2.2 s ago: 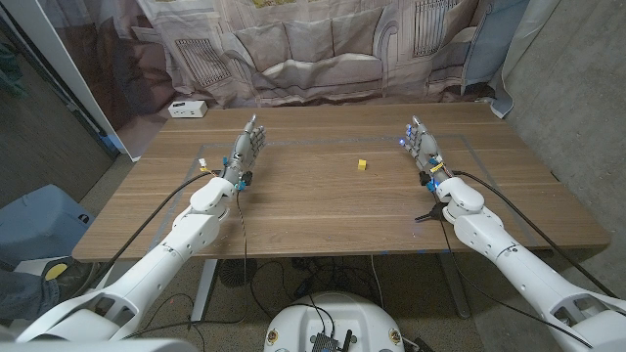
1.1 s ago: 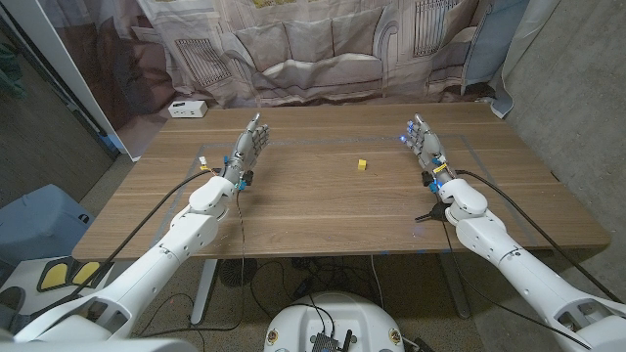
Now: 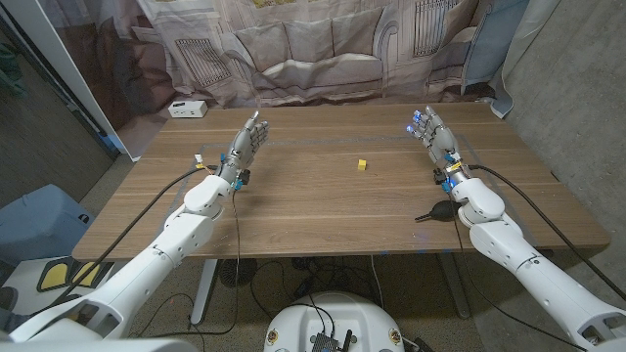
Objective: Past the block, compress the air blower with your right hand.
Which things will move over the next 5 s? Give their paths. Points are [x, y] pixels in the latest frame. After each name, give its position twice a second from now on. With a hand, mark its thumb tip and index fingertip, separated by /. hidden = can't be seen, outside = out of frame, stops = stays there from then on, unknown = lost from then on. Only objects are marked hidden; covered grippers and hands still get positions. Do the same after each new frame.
left robot hand: [257, 111]/[266, 122] [255, 111]/[264, 121] [257, 111]/[266, 122] [260, 111]/[268, 122] [261, 110]/[270, 121] [260, 109]/[269, 120] [261, 109]/[269, 119] [263, 108]/[271, 118] [266, 108]/[273, 119] stops
right robot hand: [427, 108]/[417, 113] [431, 110]/[419, 115] [437, 113]/[424, 117] [445, 117]/[431, 120] [455, 120]/[440, 122] [462, 124]/[447, 125] [470, 127]/[453, 128] [477, 131]/[457, 131] [482, 137]/[461, 138] [483, 144]/[464, 144] [480, 149]/[466, 147]

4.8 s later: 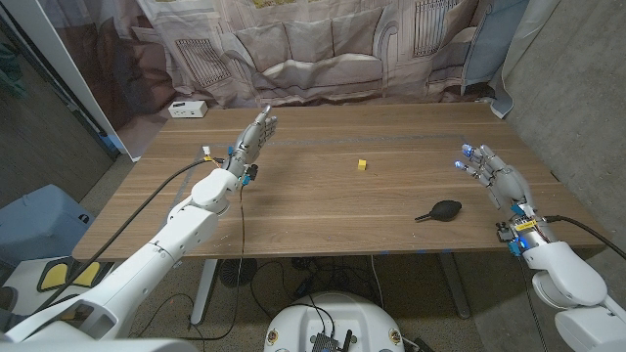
right robot hand: [482, 147]/[465, 147] [477, 153]/[468, 147] [473, 160]/[471, 149] [468, 167]/[472, 151] [464, 172]/[472, 152] [459, 177]/[471, 153] [456, 182]/[469, 154] [453, 186]/[467, 156] [451, 194]/[465, 158] [449, 198]/[460, 161] [450, 202]/[455, 164]

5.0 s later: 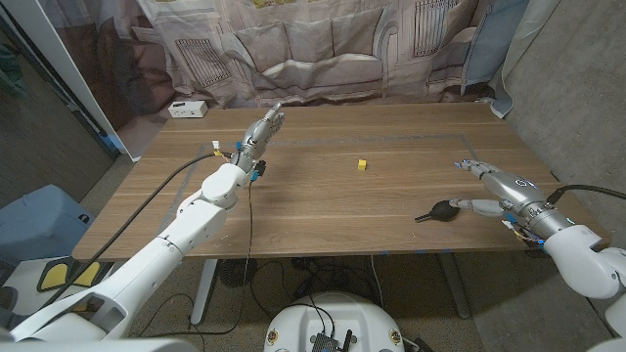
right robot hand: [450, 202]/[455, 164] [451, 206]/[452, 168] [453, 208]/[449, 171] [453, 209]/[446, 173] [452, 211]/[443, 176] [451, 213]/[440, 179] [451, 216]/[437, 183] [451, 217]/[436, 188] [451, 218]/[435, 191] [449, 218]/[434, 192] [447, 219]/[433, 196]

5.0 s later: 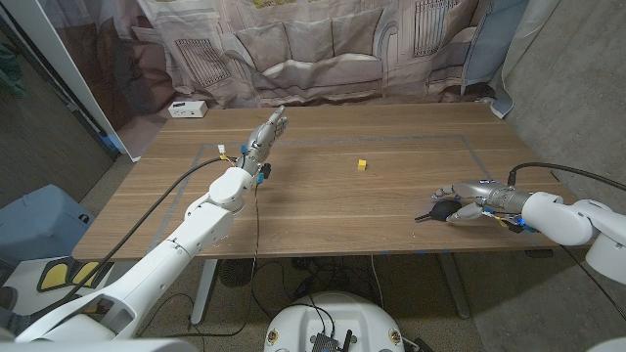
black rubber air blower: [441, 211] [441, 210] [440, 210] [441, 209] [442, 207] [443, 204] [443, 200] [443, 196] [442, 190] [442, 182] [443, 178]
right robot hand: [447, 219]/[433, 196] [447, 219]/[434, 198] [446, 220]/[433, 200] [446, 219]/[433, 200] [446, 217]/[434, 198] [447, 214]/[435, 196] [447, 210]/[435, 192] [446, 206]/[435, 188] [445, 200]/[435, 182] [444, 194]/[435, 175] [445, 189]/[437, 169]

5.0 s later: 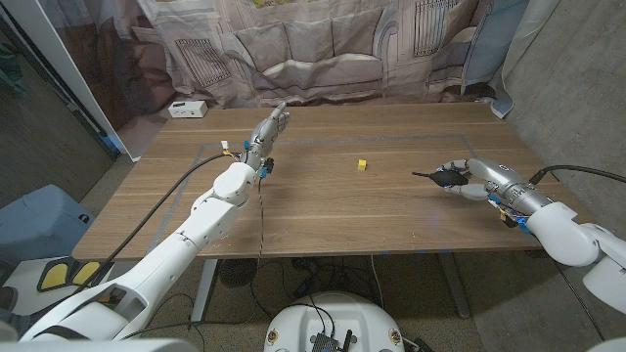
black rubber air blower: [443, 178] [446, 176] [450, 174] [451, 172] [450, 171] [448, 170] stops
right robot hand: [445, 190]/[437, 169] [447, 185]/[439, 168] [450, 181]/[444, 167] [452, 178]/[447, 166] [451, 176]/[446, 164] [449, 176]/[444, 163] [448, 176]/[442, 161] stops

